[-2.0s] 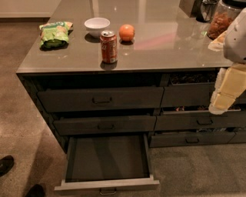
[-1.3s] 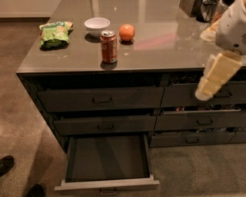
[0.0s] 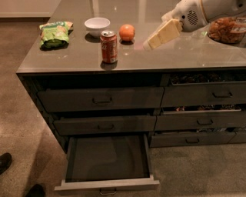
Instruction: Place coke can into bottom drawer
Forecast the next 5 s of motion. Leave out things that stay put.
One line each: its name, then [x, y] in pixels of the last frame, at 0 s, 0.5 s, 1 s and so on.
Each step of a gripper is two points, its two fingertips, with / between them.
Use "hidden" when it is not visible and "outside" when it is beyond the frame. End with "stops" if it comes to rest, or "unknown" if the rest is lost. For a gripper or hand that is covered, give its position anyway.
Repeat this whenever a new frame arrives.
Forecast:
red coke can: [109, 47] [109, 47] [109, 47] [109, 47] [109, 47] [108, 47] [106, 48] [103, 49] [106, 48] [117, 54] [125, 73]
robot gripper with yellow fingers: [146, 47]/[163, 19] [141, 50]/[159, 23] [131, 48]/[150, 22] [118, 47]/[138, 20] [110, 50]/[126, 23] [104, 53]/[116, 27] [96, 54]/[105, 31] [95, 50]/[102, 33] [98, 47]/[105, 31] [110, 55]/[114, 37] [118, 73]/[121, 55]

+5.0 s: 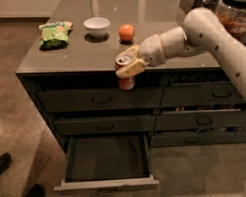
red coke can: [125, 73] [125, 93] [126, 109] [127, 121] [126, 139] [122, 148] [120, 150] [123, 147] [125, 145] [126, 148] [123, 151]
robot gripper with yellow fingers: [118, 73]/[121, 55] [119, 94]/[122, 79] [120, 109]/[123, 95] [121, 122]/[125, 107] [121, 141]/[125, 127] [117, 149]/[121, 136] [115, 152]/[119, 139] [118, 150]/[122, 138] [121, 148]/[125, 137] [121, 150]/[125, 139] [118, 153]/[122, 143]

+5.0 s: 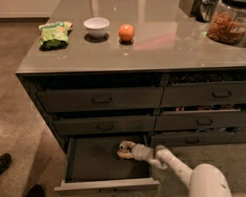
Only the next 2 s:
robot gripper with yellow fingers: [118, 153]/[122, 143] [117, 155]/[122, 145] [117, 157]/[124, 144] [117, 160]/[126, 141] [116, 164]/[129, 139]

